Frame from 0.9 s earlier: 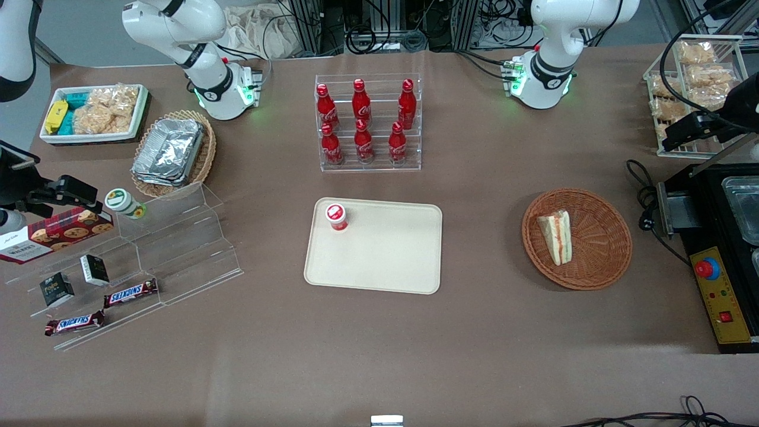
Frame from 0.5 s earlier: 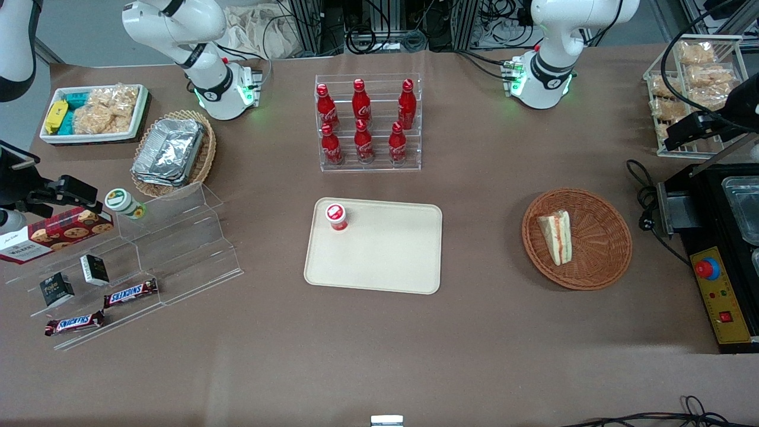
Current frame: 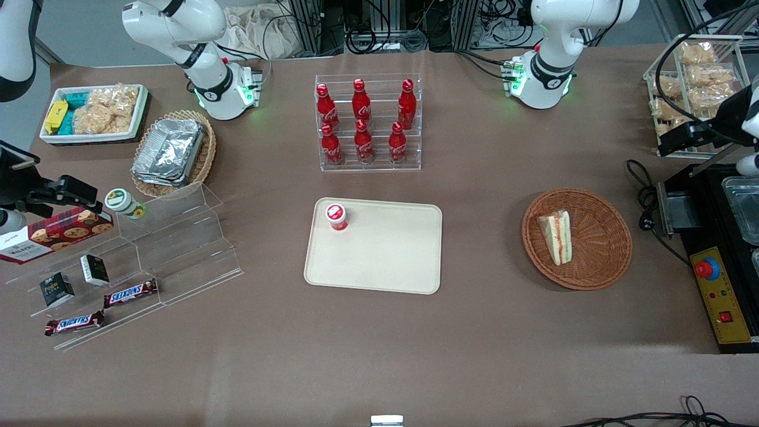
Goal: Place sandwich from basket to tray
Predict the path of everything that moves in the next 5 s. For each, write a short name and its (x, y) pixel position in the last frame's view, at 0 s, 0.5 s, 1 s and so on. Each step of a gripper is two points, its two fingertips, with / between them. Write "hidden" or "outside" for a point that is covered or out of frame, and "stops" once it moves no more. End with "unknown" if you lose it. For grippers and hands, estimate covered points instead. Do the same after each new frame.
wrapped triangular sandwich: (556, 236) (556, 236) (556, 236) (556, 236) (556, 236) (556, 236) (560, 239) (590, 226) (590, 180) hidden hidden
right gripper: (714, 147)/(733, 142) (687, 179)/(708, 175) (647, 208)/(669, 205) (592, 229)/(613, 227) (565, 235)/(586, 233) (549, 238)/(568, 235) (554, 242)/(571, 238) (583, 227)/(601, 223) (582, 178)/(602, 173) (526, 191)/(545, 187) (458, 221)/(474, 217)

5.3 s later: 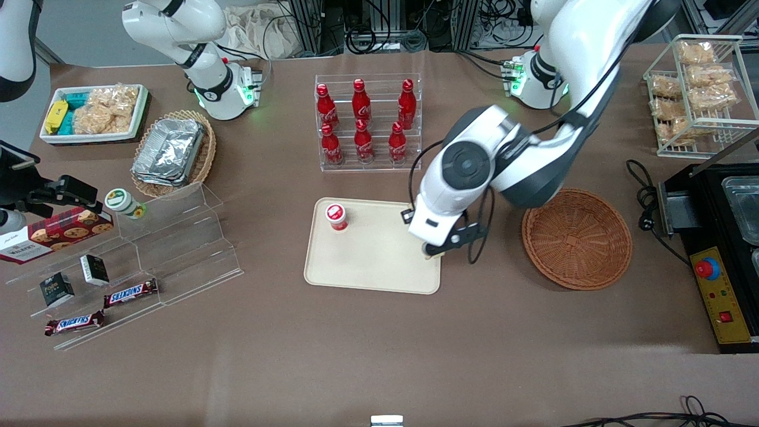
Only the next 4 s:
right gripper: (422, 237)/(436, 234) (408, 244)/(423, 242) (404, 246)/(423, 243) (445, 242)/(466, 238) (497, 235)/(518, 232) (549, 229)/(571, 225) (613, 214)/(634, 211) (677, 200)/(698, 196) (710, 160)/(729, 155)

